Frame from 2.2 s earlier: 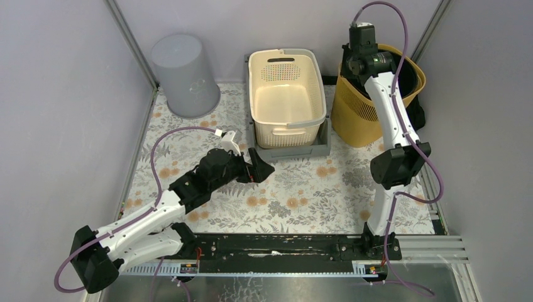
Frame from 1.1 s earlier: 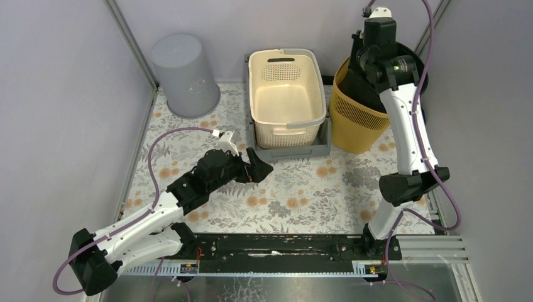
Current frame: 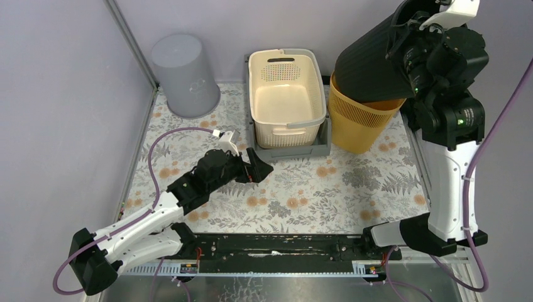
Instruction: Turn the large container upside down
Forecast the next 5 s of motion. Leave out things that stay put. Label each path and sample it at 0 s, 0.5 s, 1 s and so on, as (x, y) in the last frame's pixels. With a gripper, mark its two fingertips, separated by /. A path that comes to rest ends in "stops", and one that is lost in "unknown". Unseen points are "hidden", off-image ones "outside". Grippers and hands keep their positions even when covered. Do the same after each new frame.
large black bin: (389, 53) (386, 53) (384, 52) (380, 54) (376, 57) (370, 62) (362, 69) (348, 90) (338, 113) (337, 138) (342, 159)
robot's left gripper: (254, 165)/(272, 166) (262, 163)/(280, 163) (312, 117)/(328, 114) (323, 108)/(337, 106) (321, 111)/(335, 109) (321, 110)/(334, 110) (318, 112)/(330, 114) (307, 122)/(319, 126) (298, 150)/(308, 156) (293, 177)/(303, 183) (291, 185)/(302, 190)
robot's right gripper: (392, 27)/(394, 27) (394, 26)/(396, 26) (392, 27)/(393, 27) (395, 31)/(397, 32) (392, 36)/(393, 36) (385, 38)/(387, 38) (381, 43)/(383, 43) (366, 52)/(367, 52) (347, 84)/(349, 83) (340, 112)/(341, 112) (333, 133)/(334, 132)

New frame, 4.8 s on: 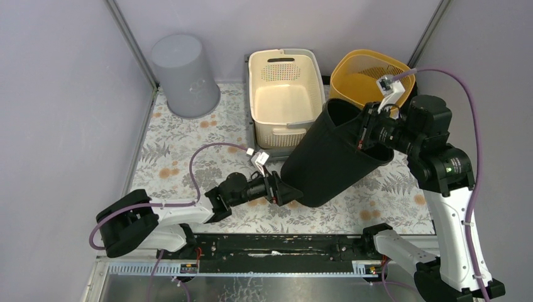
large black bin: (336, 153) (350, 168) (364, 182) (373, 188) (374, 183) (375, 174) (370, 169) (367, 170) (365, 170) stops
robot's left gripper: (291, 184)/(302, 189) (286, 188)/(298, 192) (279, 192)/(292, 196) (289, 184)/(302, 188) (326, 185)/(341, 197) (343, 172)/(364, 187) (328, 150)/(349, 161) (308, 153)/(329, 161) (304, 156)/(324, 164) (300, 158)/(320, 165) (299, 157)/(319, 164)
robot's right gripper: (335, 129)/(336, 128) (330, 138)/(333, 137) (326, 159)/(331, 158) (337, 156)/(348, 156) (344, 139)/(357, 141) (379, 118)/(396, 125) (391, 127)/(413, 139) (388, 129)/(410, 141) (398, 132)/(423, 145) (393, 140)/(417, 155) (382, 142)/(401, 155)

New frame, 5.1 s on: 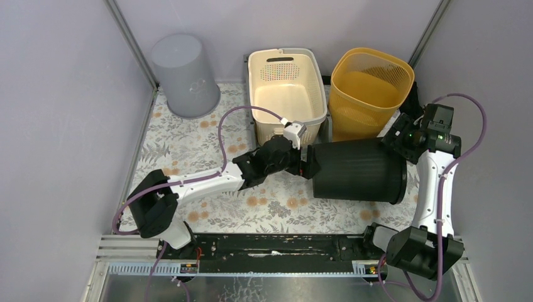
large black bin: (361, 170) (352, 164) (350, 159) (343, 161) (337, 163) (331, 166) (324, 168) stops
robot's left gripper: (299, 156)/(318, 163) (296, 157)/(314, 163) (275, 177)/(294, 182) (268, 177)/(288, 182) (259, 179)/(280, 182) (255, 180)/(276, 183) (253, 173)/(274, 177) (234, 163)/(252, 167) (237, 161)/(257, 166) (250, 155)/(270, 161) (265, 159)/(284, 166)
robot's right gripper: (381, 142)/(398, 154) (370, 133)/(379, 140) (345, 126)/(353, 130) (321, 147)/(331, 148) (292, 171)/(304, 168) (281, 177)/(304, 167) (297, 176)/(319, 165) (300, 177)/(322, 166) (272, 147)/(294, 136) (264, 136)/(287, 126) (275, 148)/(297, 140)

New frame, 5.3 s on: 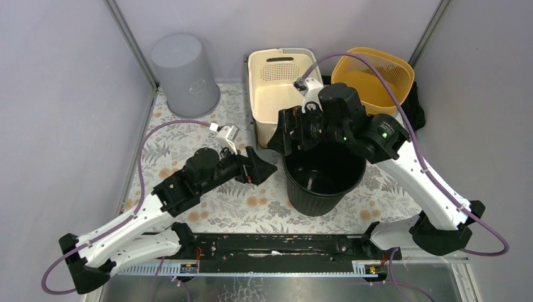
robot's left gripper: (257, 161)/(275, 165) (256, 150)/(274, 153) (262, 145)/(281, 149) (267, 139)/(286, 144) (266, 138)/(286, 142) (263, 138)/(284, 142) (251, 148)/(269, 152) (243, 152)/(260, 159) (237, 159)/(254, 165) (231, 165)/(250, 170) (231, 175)/(250, 179)
robot's right gripper: (269, 144)/(291, 135) (270, 146)/(291, 140) (268, 139)/(290, 135) (272, 148)/(294, 144) (259, 143)/(282, 140) (259, 146)/(280, 141) (260, 157)/(279, 150) (259, 159)/(276, 153) (276, 152)/(301, 147) (277, 169)/(294, 164) (280, 176)/(294, 171)

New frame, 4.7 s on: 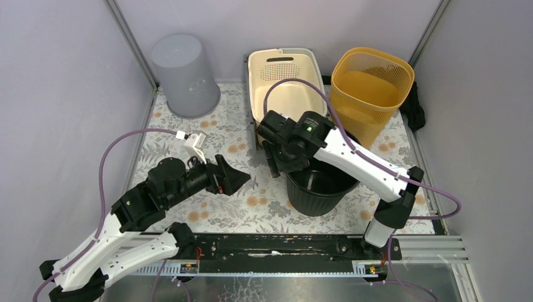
large black bin: (323, 169) (323, 169) (326, 169) (301, 170) (267, 173) (227, 174) (187, 171) (162, 168) (165, 165) (163, 164) (163, 160)
robot's left gripper: (231, 170)/(250, 174) (232, 176)/(250, 179) (232, 177)/(250, 180) (230, 171)/(249, 175) (214, 149)/(229, 156) (207, 147)/(219, 155) (208, 147)/(220, 155) (213, 148)/(226, 155) (216, 149)/(229, 156) (220, 152)/(235, 158) (220, 152)/(235, 158)
robot's right gripper: (276, 175)/(293, 169) (282, 176)/(295, 171) (288, 179)/(296, 176) (289, 174)/(290, 174) (256, 167)/(258, 166) (224, 168)/(225, 168) (195, 157)/(196, 157) (191, 154)/(191, 154) (198, 151)/(197, 154) (215, 164)/(215, 169) (184, 146)/(192, 149)

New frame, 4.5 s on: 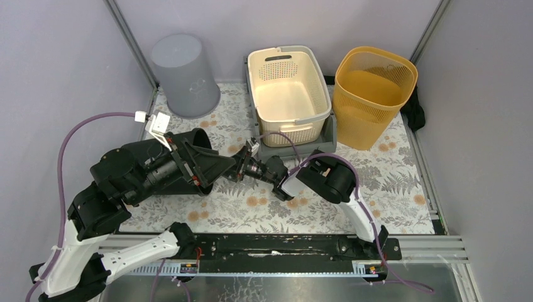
large black bin: (162, 164) (163, 159) (164, 151) (166, 132) (166, 128) (165, 132) (164, 138) (163, 142) (159, 149) (156, 157) (161, 157)
robot's left gripper: (220, 152)/(235, 158) (220, 152)/(235, 158) (218, 152)/(232, 159) (215, 153)/(229, 159) (216, 154)/(230, 161) (215, 163)/(228, 169) stops
robot's right gripper: (215, 164)/(215, 169) (182, 146)/(190, 148) (177, 163)/(188, 164) (188, 162)/(198, 162) (196, 117)/(207, 117) (189, 133)/(199, 132) (179, 146)/(186, 144) (179, 157)/(183, 155) (178, 155)/(179, 155) (181, 155)/(181, 156) (191, 161)/(191, 161)

